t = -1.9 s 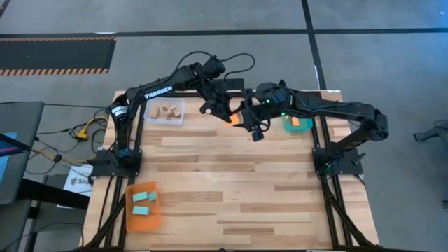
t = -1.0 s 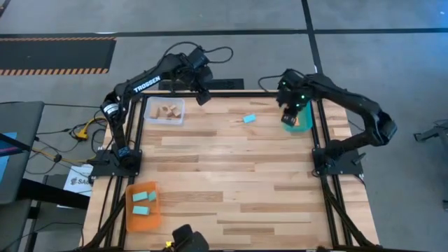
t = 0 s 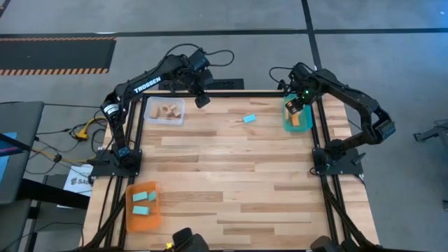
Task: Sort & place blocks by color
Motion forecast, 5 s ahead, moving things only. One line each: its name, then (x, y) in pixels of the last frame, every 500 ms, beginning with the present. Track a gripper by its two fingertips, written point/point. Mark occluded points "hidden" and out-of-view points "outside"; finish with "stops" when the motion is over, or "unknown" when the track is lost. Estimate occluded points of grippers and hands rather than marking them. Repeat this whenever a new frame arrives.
light blue block: (249, 118) (249, 118) (249, 118) (249, 118) (248, 119) (247, 119) (239, 132) (234, 141) (226, 144) (217, 148) (202, 158)
robot's left gripper: (203, 93)/(207, 101) (194, 96)/(198, 105) (180, 103)/(186, 111) (182, 116)/(187, 124) (184, 117)/(189, 125) (198, 108)/(202, 116) (217, 116)/(218, 129) (231, 127)/(228, 141) (234, 136)/(229, 149) (232, 142)/(232, 144) (206, 154)/(206, 156)
robot's right gripper: (297, 108)/(305, 103) (277, 101)/(286, 96) (258, 124)/(256, 114) (250, 122)/(247, 113) (250, 127)/(247, 119) (245, 124)/(244, 120) (238, 130)/(236, 128) (234, 142)/(231, 140) (232, 141)/(229, 138) (233, 145)/(229, 142) (240, 132)/(235, 127)

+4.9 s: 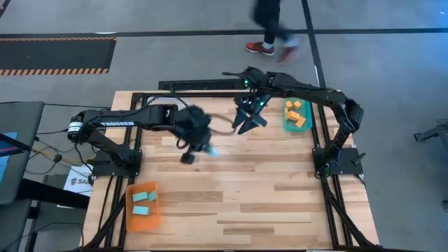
light blue block: (211, 150) (166, 188) (142, 211) (148, 215) (152, 217) stops
robot's left gripper: (218, 146)/(218, 147) (163, 191)/(163, 193) (153, 207)/(154, 209) (145, 209)/(145, 211) (150, 207)/(147, 221) (184, 160)/(183, 171) (179, 121)/(179, 121) (169, 119)/(169, 119) (176, 127)/(176, 127) (177, 135)/(177, 135) (175, 139)/(175, 139)
robot's right gripper: (237, 135)/(231, 130) (244, 133)/(238, 126) (234, 140)/(229, 133) (230, 164)/(228, 153) (230, 172)/(231, 161) (243, 153)/(246, 137) (261, 137)/(264, 123) (266, 131)/(266, 129) (268, 130)/(268, 130) (269, 135)/(269, 135) (273, 138)/(273, 138)

